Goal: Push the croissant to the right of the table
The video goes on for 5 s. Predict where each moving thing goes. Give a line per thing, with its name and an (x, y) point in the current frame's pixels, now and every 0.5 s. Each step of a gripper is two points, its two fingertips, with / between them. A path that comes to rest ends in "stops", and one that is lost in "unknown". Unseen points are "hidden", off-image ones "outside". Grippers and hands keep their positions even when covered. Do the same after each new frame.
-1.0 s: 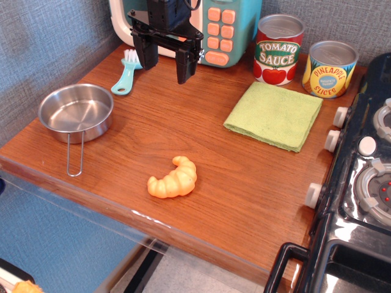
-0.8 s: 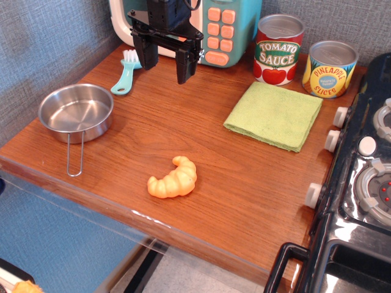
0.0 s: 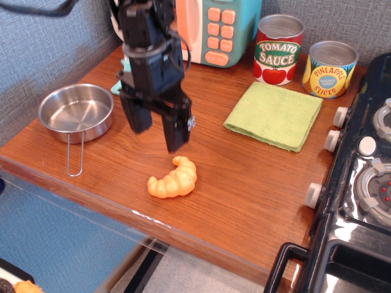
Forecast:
orange toy croissant: (175, 181) (175, 181) (175, 181) (178, 179) (181, 171) (195, 156) (236, 178) (233, 196) (234, 202) stops
black robot gripper: (141, 130)/(174, 149) (148, 166)/(177, 192) (164, 170)/(194, 197) (175, 171)/(202, 194) (181, 162)/(204, 181) (196, 145)/(218, 166) (240, 168)/(260, 192) (235, 186)/(257, 214) (230, 167)/(256, 200) (172, 118)/(207, 141) (132, 111)/(167, 128)

